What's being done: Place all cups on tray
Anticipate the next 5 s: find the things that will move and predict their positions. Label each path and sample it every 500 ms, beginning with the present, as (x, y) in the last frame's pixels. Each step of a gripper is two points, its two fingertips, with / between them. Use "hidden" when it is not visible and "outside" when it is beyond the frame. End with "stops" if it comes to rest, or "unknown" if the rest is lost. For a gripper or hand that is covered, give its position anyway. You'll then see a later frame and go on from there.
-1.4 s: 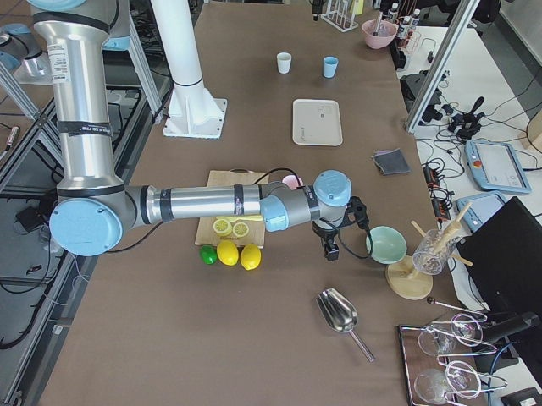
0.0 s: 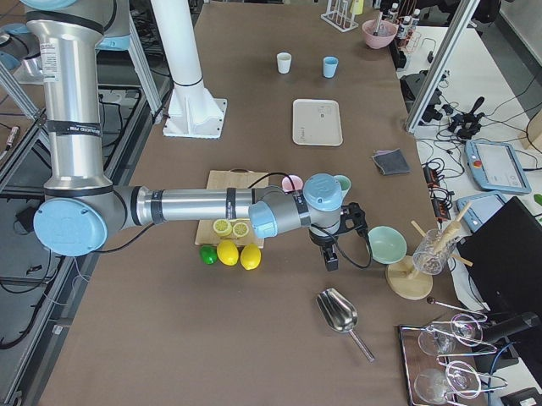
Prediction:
pink cup: (292, 189) (292, 189) (292, 189) (292, 189) (292, 189) (292, 189) (296, 178) (302, 161) (308, 145) (310, 134) (309, 128)
right gripper: (332, 271)/(330, 266) (325, 250)/(324, 244) (318, 228)/(317, 223) (311, 211)/(311, 206) (306, 209)/(305, 204) (301, 207)/(300, 202) (302, 193)/(301, 188) (307, 173)/(306, 168) (312, 153)/(311, 148) (313, 141)/(312, 137) (311, 134)/(311, 130)
left gripper: outside outside outside (315, 12)/(315, 9) (316, 12)/(316, 10) (317, 13)/(317, 10) (311, 21)/(311, 19) (302, 34)/(302, 31) (292, 47)/(292, 44) (288, 54)/(288, 51) (286, 58)/(286, 55)

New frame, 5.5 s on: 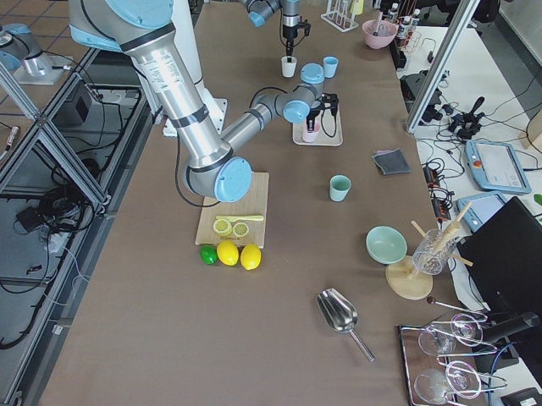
green cup: (340, 188) (340, 188) (340, 188) (340, 188) (340, 188) (341, 174) (343, 158) (339, 147) (335, 139) (331, 130) (331, 130)
white cup: (289, 67) (297, 80) (306, 94) (311, 101) (312, 101) (312, 101) (312, 101) hidden hidden hidden hidden
blue cup: (330, 67) (330, 67) (330, 67) (330, 67) (330, 67) (330, 67) (330, 67) (330, 67) (330, 67) (330, 67) (331, 78)
right gripper: (311, 132)/(310, 129) (324, 156)/(323, 152) (337, 181)/(336, 176) (344, 198)/(343, 193) (345, 206)/(344, 201) (346, 190)/(345, 185) (347, 167)/(346, 163) (343, 155)/(342, 150) (337, 144)/(336, 140) (332, 135)/(331, 131) (339, 149)/(338, 145)
left gripper: (290, 63)/(290, 59) (299, 76)/(299, 72) (308, 89)/(308, 85) (314, 96)/(314, 92) (316, 96)/(316, 91) (320, 82)/(320, 78) (326, 64)/(326, 60) (328, 62)/(328, 59) (329, 63)/(329, 60) (329, 65)/(329, 61) (331, 74)/(331, 70)

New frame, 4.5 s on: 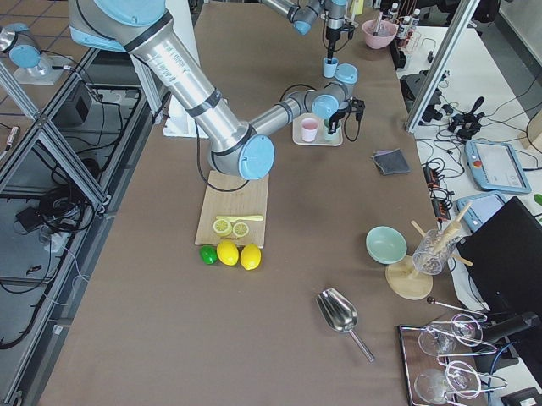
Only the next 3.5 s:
blue cup: (330, 67) (331, 78) (331, 88) (331, 99) stops
right gripper: (332, 134)/(331, 130) (339, 149)/(338, 145) (346, 163)/(345, 159) (353, 177)/(352, 173) (361, 197)/(360, 192) (359, 238)/(357, 233) (353, 279)/(351, 274) (349, 283)/(347, 278)
left gripper: (329, 64)/(329, 61) (331, 74)/(331, 70) (332, 83)/(332, 80) (334, 92)/(334, 89) (334, 67)/(334, 63) (324, 41)/(324, 38) (312, 19)/(312, 17) (308, 18)/(308, 15)

